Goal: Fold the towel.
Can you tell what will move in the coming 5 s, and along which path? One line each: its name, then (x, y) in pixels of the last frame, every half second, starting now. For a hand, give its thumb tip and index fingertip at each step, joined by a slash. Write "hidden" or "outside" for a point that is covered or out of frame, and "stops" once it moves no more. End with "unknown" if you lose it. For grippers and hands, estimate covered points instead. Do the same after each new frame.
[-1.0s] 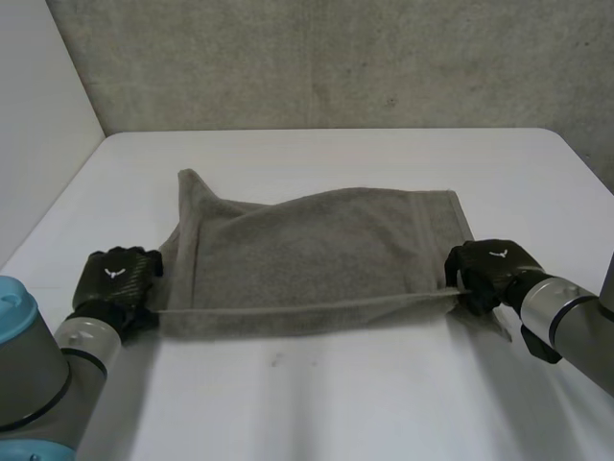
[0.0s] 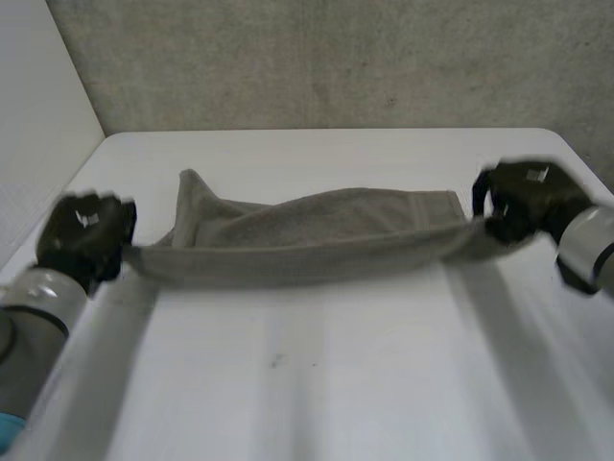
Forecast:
grey towel: (317, 238) (307, 245) (302, 104) (288, 191) (297, 225) (299, 216) (302, 218) (305, 258) (306, 266) (302, 236) (296, 240)
left hand: (120, 261)/(128, 244) (108, 194)/(123, 179) outside (141, 235)/(150, 219) (132, 272)/(142, 255) (133, 274)/(144, 257) (142, 283)/(150, 267) (104, 316)/(114, 299) (102, 296)/(113, 278) (147, 220)/(155, 203) (150, 218)/(166, 151)
right hand: (492, 230)/(478, 214) (515, 159)/(498, 150) outside (445, 220)/(431, 205) (442, 286)/(427, 263) (460, 268)/(448, 251) (483, 250)/(471, 236) (515, 307)/(501, 302) (520, 278)/(507, 272) (476, 194)/(467, 177) (473, 198)/(455, 132)

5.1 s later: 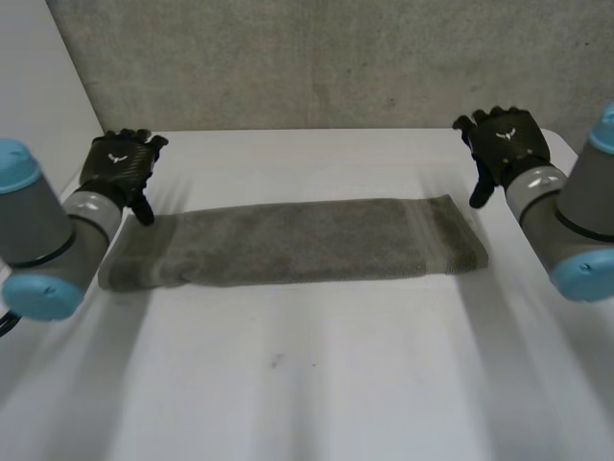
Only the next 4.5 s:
grey towel: (295, 243) (295, 243) (297, 244) (409, 256) (351, 257) (336, 263) (318, 264) (301, 264) (294, 264) (294, 264)
left hand: (149, 222)/(167, 141) (151, 294)/(157, 206) (153, 297)/(160, 208) (149, 283)/(154, 191) (161, 247)/(164, 150) (222, 232)/(233, 137) (223, 228)/(233, 132) (225, 223)/(232, 126) (249, 268)/(256, 186) (192, 202)/(191, 95)
right hand: (475, 204)/(454, 126) (457, 282)/(438, 249) (481, 262)/(468, 239) (608, 221)/(611, 204) (296, 236)/(275, 208) (396, 272)/(365, 195) (364, 266)/(333, 186) (332, 260)/(301, 177) (328, 279)/(302, 206) (421, 189)/(406, 91)

